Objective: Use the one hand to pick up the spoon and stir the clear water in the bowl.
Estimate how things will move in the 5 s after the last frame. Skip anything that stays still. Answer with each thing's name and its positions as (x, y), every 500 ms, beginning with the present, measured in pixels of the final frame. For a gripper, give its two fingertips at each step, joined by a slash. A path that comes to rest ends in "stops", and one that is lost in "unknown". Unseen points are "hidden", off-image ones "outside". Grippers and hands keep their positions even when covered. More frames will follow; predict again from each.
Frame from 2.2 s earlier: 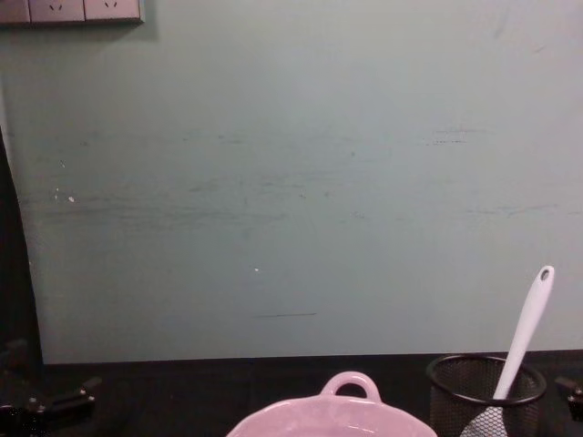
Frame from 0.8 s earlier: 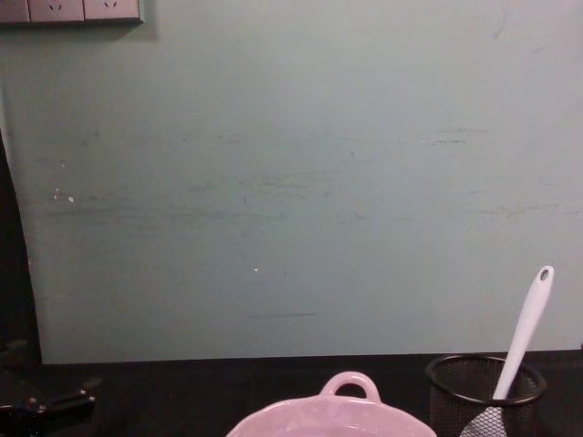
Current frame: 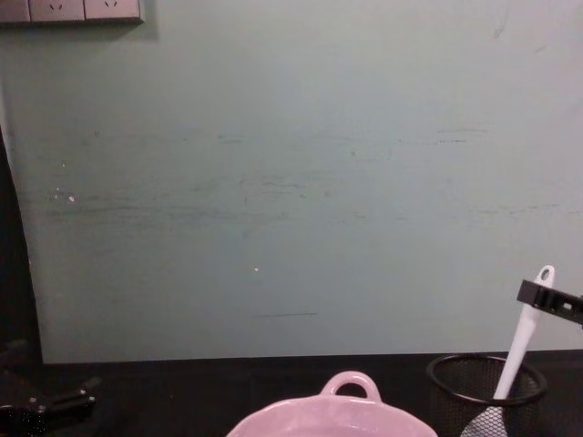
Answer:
white silicone spatula: (509, 373) (509, 373) (509, 371) (508, 369) (503, 340) (495, 295) (488, 264) (483, 240) (479, 238) (437, 229) (340, 282)
robot's right gripper: (525, 291)/(581, 303) (511, 271)/(560, 297) (518, 274)/(552, 295) (533, 280)/(543, 286) (526, 237)/(533, 239) (490, 173)/(497, 173) (474, 122)/(481, 122) (475, 124)/(482, 124) (475, 125)/(482, 125) (437, 106)/(445, 107) (323, 158)/(331, 157)

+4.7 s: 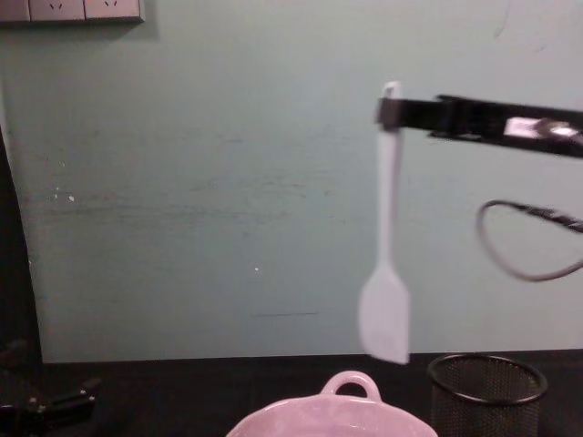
white silicone spatula: (386, 231) (309, 316) (282, 367) (287, 358) (342, 348) (339, 366) (277, 373) (308, 363) (338, 353) (323, 355) (297, 360)
robot's right gripper: (381, 112)/(388, 112) (299, 199)/(306, 198) (269, 255)/(276, 253) (275, 249)/(282, 247) (329, 243)/(336, 241) (326, 255)/(334, 253) (265, 262)/(273, 260) (278, 248)/(285, 246) (327, 241)/(335, 240) (328, 258)/(336, 256) (268, 262)/(276, 260)

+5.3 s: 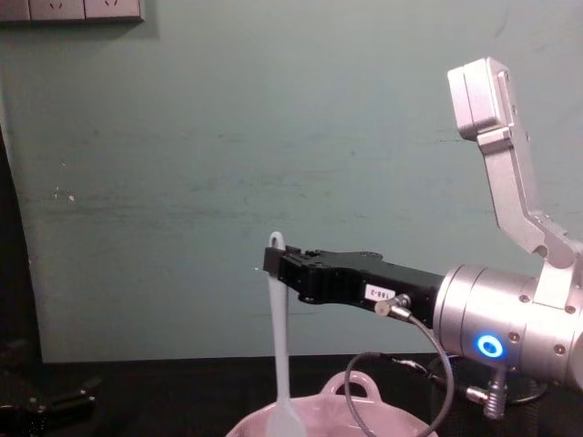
white silicone spatula: (281, 363) (331, 352) (333, 370) (281, 375) (298, 355) (328, 358) (325, 371) (279, 379) (281, 361) (332, 352) (312, 365)
robot's right gripper: (271, 257)/(279, 255) (320, 246)/(328, 244) (323, 259)/(331, 257) (271, 264)/(280, 262) (281, 245)/(289, 244) (333, 245)/(341, 244) (323, 262)/(331, 260) (261, 267)/(270, 265) (265, 253)/(273, 251) (318, 246)/(326, 244) (318, 257)/(326, 255)

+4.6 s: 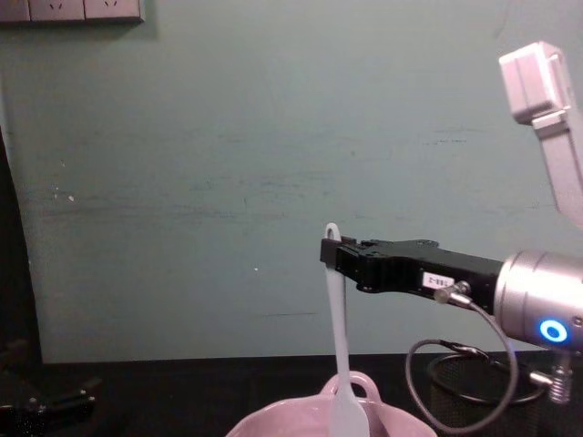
white silicone spatula: (342, 353) (304, 368) (280, 370) (301, 355) (336, 352) (345, 340) (366, 288) (388, 236) (425, 225) (473, 281) (474, 346)
robot's right gripper: (328, 248)/(335, 246) (307, 264)/(315, 261) (257, 257)/(266, 255) (286, 244)/(294, 242) (336, 244)/(344, 242) (314, 237)/(322, 235) (309, 126)/(318, 126) (319, 92)/(328, 92) (456, 106)/(464, 106) (486, 170)/(494, 172) (490, 243)/(497, 246)

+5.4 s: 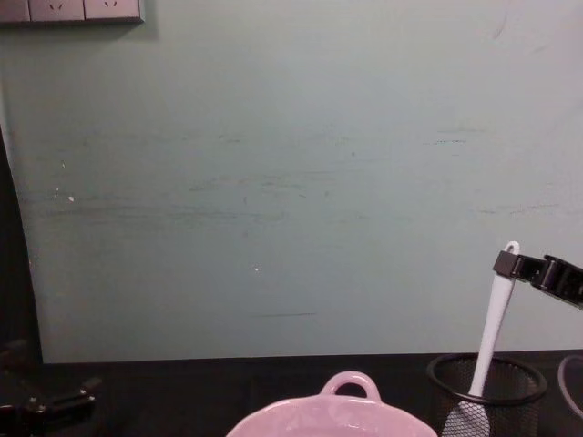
white silicone spatula: (484, 363) (487, 363) (495, 368) (504, 372) (511, 374) stops
robot's right gripper: (503, 261)/(510, 263) (511, 262)/(518, 265) (515, 271)/(523, 276) (508, 272)/(538, 288) (536, 309)/outside outside (538, 370)/outside (540, 368)/outside (545, 365)/outside stops

